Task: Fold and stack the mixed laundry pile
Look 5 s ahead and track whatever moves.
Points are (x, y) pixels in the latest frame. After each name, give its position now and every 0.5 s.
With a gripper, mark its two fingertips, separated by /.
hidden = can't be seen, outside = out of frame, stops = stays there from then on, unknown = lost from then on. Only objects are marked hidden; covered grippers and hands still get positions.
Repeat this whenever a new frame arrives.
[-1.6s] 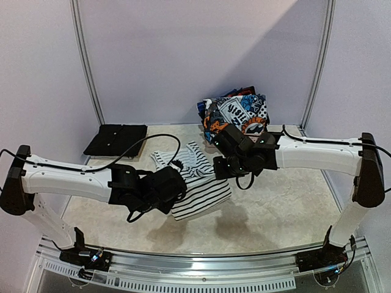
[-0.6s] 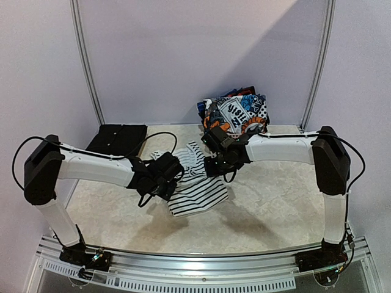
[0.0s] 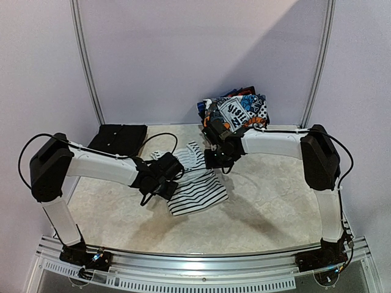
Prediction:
black-and-white striped top: (191, 181) (191, 181) (191, 181) (192, 181) (192, 182) (192, 182) (192, 182) (193, 184) (195, 190) stops
robot's left gripper: (157, 181)/(171, 189) (164, 172)/(177, 178) (174, 183)/(184, 188) (176, 182)/(184, 186) (170, 176)/(179, 180) (170, 178)/(183, 185) (168, 193)/(181, 201) (166, 200)/(178, 209) (163, 208)/(175, 218) (155, 217)/(167, 227) (153, 217)/(165, 224)
robot's right gripper: (207, 164)/(218, 163) (210, 165)/(218, 165) (206, 186)/(213, 186) (213, 194)/(219, 194) (219, 196)/(225, 196) (224, 193)/(234, 193) (224, 203)/(231, 203) (226, 205)/(226, 205) (219, 228)/(220, 228) (223, 231)/(234, 230) (222, 230)/(232, 229)

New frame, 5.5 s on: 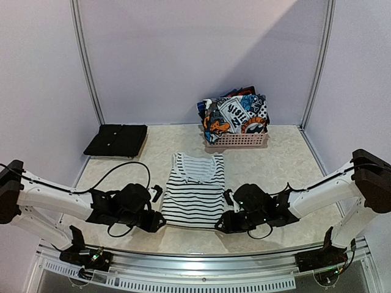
black-and-white striped top: (195, 193) (195, 193) (195, 193) (194, 196) (193, 198) (193, 195) (192, 189) (192, 183) (193, 180) (194, 178) (195, 178)
robot's left gripper: (156, 218)/(165, 222) (161, 220)/(167, 223) (168, 221)/(168, 221) (165, 227)/(166, 227) (164, 230)/(164, 230) (162, 215)/(162, 215) (156, 190)/(156, 190) (161, 172)/(161, 172) (166, 166)/(166, 166) (166, 166)/(167, 166) (145, 162)/(161, 162)
robot's right gripper: (216, 227)/(223, 226) (217, 226)/(221, 226) (217, 226)/(218, 226) (221, 229)/(222, 229) (225, 232)/(225, 232) (228, 209)/(229, 209) (226, 185)/(226, 185) (223, 167)/(224, 166) (223, 160)/(224, 160) (220, 160)/(221, 160) (213, 157)/(224, 156)

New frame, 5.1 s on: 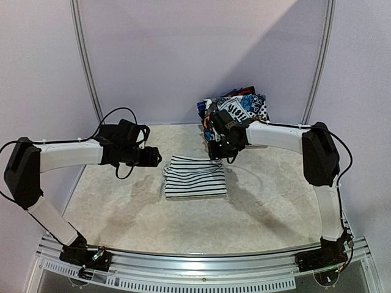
black-and-white striped top: (195, 178) (195, 178) (195, 178) (195, 178) (194, 181) (194, 185) (194, 187) (194, 187) (191, 188) stops
robot's left gripper: (146, 159)/(161, 159) (158, 169)/(167, 170) (160, 174)/(167, 175) (169, 175)/(169, 175) (170, 188)/(170, 188) (160, 192)/(167, 193) (156, 174)/(167, 178) (164, 176)/(169, 177) (159, 172)/(159, 172) (143, 185)/(163, 188) (148, 196)/(169, 199)
robot's right gripper: (210, 155)/(222, 154) (225, 171)/(237, 170) (216, 181)/(228, 180) (214, 189)/(225, 188) (216, 186)/(229, 186) (216, 187)/(229, 186) (216, 187)/(229, 186) (217, 188)/(230, 187) (216, 186)/(228, 186) (212, 187)/(224, 187) (213, 176)/(225, 175)

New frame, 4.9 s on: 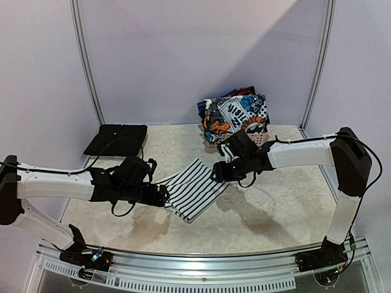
black-and-white striped top: (191, 190) (191, 190) (183, 196) (180, 198) (180, 199) (180, 199) (177, 196) (170, 189) (162, 175) (150, 157) (145, 142)
robot's left gripper: (148, 193)/(169, 196) (156, 198)/(174, 197) (151, 199)/(169, 197) (133, 195)/(153, 194) (139, 202)/(155, 201) (147, 200)/(158, 199) (156, 197)/(156, 197) (149, 180)/(150, 180) (148, 162)/(149, 162) (137, 141)/(138, 142) (136, 127)/(136, 127)
robot's right gripper: (212, 177)/(224, 176) (214, 184)/(223, 183) (207, 200)/(214, 200) (200, 212)/(213, 211) (208, 212)/(223, 210) (216, 211)/(230, 209) (222, 211)/(237, 210) (230, 212)/(244, 210) (233, 212)/(247, 211) (238, 211)/(251, 209) (239, 211)/(253, 209)

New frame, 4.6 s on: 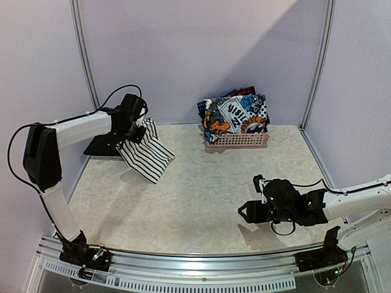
black-and-white striped top: (146, 152) (144, 138) (136, 123) (132, 127) (126, 129) (123, 133) (118, 133) (116, 135) stops
robot's left gripper: (134, 135)/(135, 135) (135, 122)/(136, 123) (128, 108)/(129, 108) (123, 111)/(124, 111) (112, 113)/(113, 113) (106, 122)/(106, 122) (101, 122)/(101, 122) (95, 125)/(108, 126) (83, 118)/(103, 118) (87, 121)/(110, 120) (88, 132)/(111, 126)
robot's right gripper: (239, 210)/(252, 209) (239, 211)/(254, 209) (244, 210)/(260, 208) (247, 210)/(263, 208) (249, 210)/(264, 208) (252, 207)/(267, 206) (253, 209)/(268, 208) (253, 209)/(268, 208) (253, 209)/(270, 208) (254, 205)/(273, 204) (265, 197)/(282, 198)

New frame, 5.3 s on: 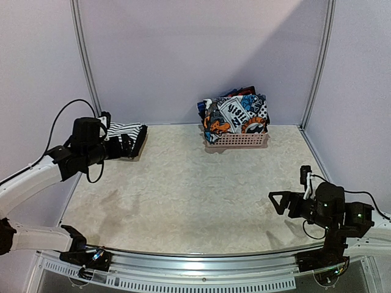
colorful graphic-print garment: (235, 117) (235, 117) (235, 117) (235, 117) (235, 117) (234, 117) (233, 117) (233, 116) (233, 115) (230, 110) (216, 114)
robot's left gripper: (111, 145)/(133, 141) (124, 158)/(149, 161) (129, 163)/(154, 168) (130, 169)/(155, 174) (129, 171)/(153, 176) stops
robot's right gripper: (270, 194)/(287, 195) (270, 175)/(290, 177) (257, 141)/(281, 145) (243, 111)/(264, 119) (238, 105)/(254, 114) (234, 115)/(247, 122) (235, 122)/(239, 124) (238, 121)/(238, 121) (235, 97)/(235, 97) (226, 77)/(226, 78) (210, 54)/(210, 54)

